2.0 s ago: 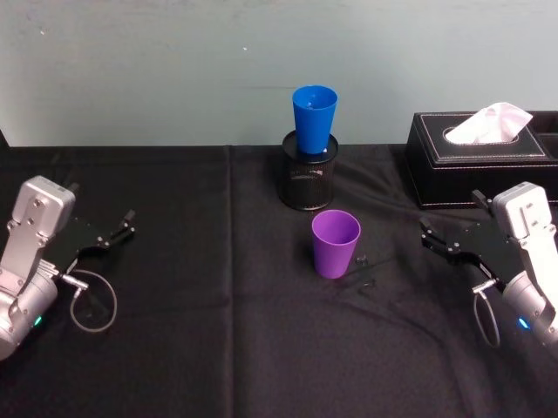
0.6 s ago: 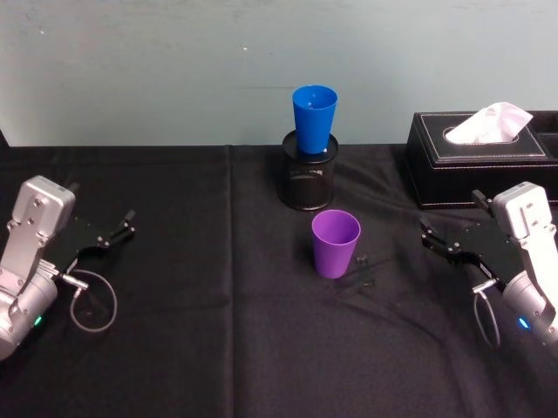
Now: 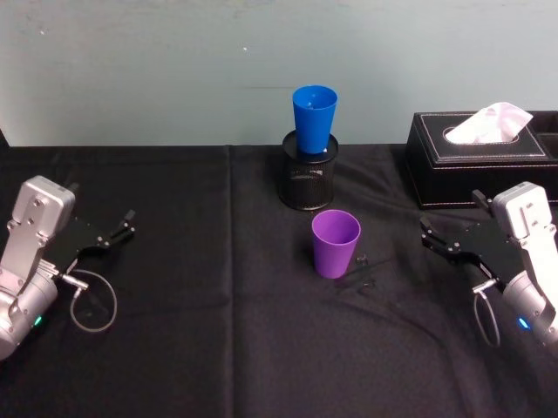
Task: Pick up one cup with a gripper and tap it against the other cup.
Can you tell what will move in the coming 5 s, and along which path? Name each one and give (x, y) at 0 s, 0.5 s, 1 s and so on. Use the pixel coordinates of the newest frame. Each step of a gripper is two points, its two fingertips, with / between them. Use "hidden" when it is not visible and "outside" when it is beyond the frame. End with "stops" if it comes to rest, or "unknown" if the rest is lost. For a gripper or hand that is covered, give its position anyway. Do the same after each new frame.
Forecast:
purple plastic cup: (335, 243) (335, 243) (335, 243) (335, 243) (335, 243) (335, 243) (335, 243) (335, 243) (335, 243) (335, 241) (333, 222)
robot's right gripper: (425, 222)/(475, 195) (425, 222)/(475, 195) (425, 222)/(475, 195) (425, 222)/(475, 195) (422, 225)/(471, 197) (399, 239)/(439, 208) (360, 248)/(395, 215) (339, 254)/(372, 222) (324, 253)/(357, 222) (316, 246)/(347, 218) (317, 228)/(342, 205)

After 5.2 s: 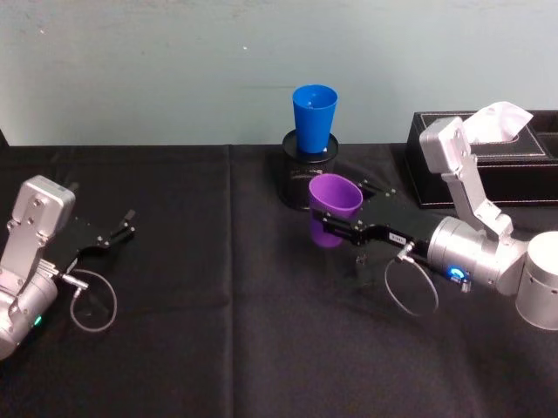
purple plastic cup: (332, 209) (329, 192) stops
robot's right gripper: (316, 210)/(341, 187) (312, 194)/(337, 168) stops

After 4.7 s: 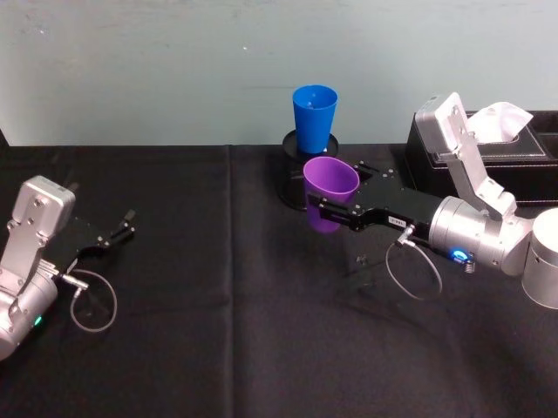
purple plastic cup: (329, 193) (329, 193) (329, 193) (323, 192) (319, 168) (319, 154) (319, 141) (319, 135) stops
robot's right gripper: (312, 195)/(337, 169) (312, 195)/(337, 169) (312, 195)/(337, 169) (306, 195)/(331, 169) (302, 170)/(327, 145) (302, 155)/(327, 131) (303, 140)/(329, 119) (303, 132)/(328, 112) stops

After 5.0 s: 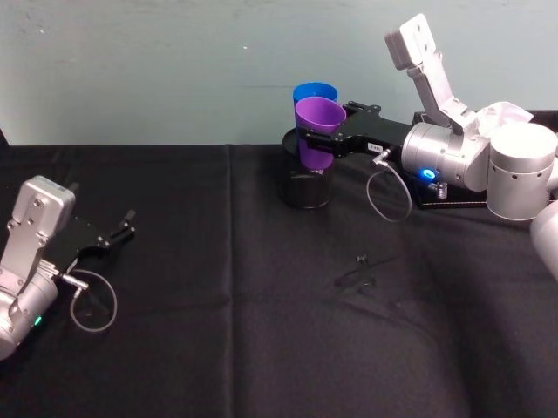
purple plastic cup: (318, 132) (318, 132) (318, 132) (318, 132) (318, 132) (318, 132) (318, 132) (318, 132) (319, 135) (322, 153) (326, 172)
robot's right gripper: (302, 130)/(328, 110) (302, 130)/(328, 110) (302, 130)/(328, 110) (302, 130)/(328, 110) (302, 130)/(328, 110) (302, 130)/(328, 110) (302, 130)/(328, 110) (302, 130)/(328, 110) (302, 130)/(328, 110) (302, 130)/(328, 110) (309, 154)/(334, 131)

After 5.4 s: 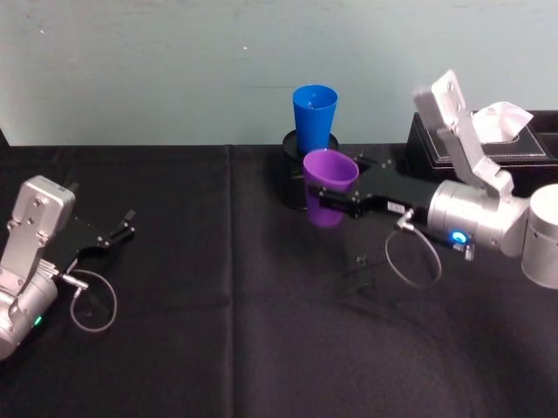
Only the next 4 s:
purple plastic cup: (329, 186) (329, 209) (329, 232) (326, 244) (327, 246) stops
robot's right gripper: (312, 186)/(336, 163) (313, 223)/(337, 198) (312, 234)/(336, 209) (310, 246)/(332, 221) (307, 251)/(335, 219) (311, 224)/(344, 191) (359, 183)/(404, 157) (384, 211)/(432, 184) (386, 209)/(435, 183)

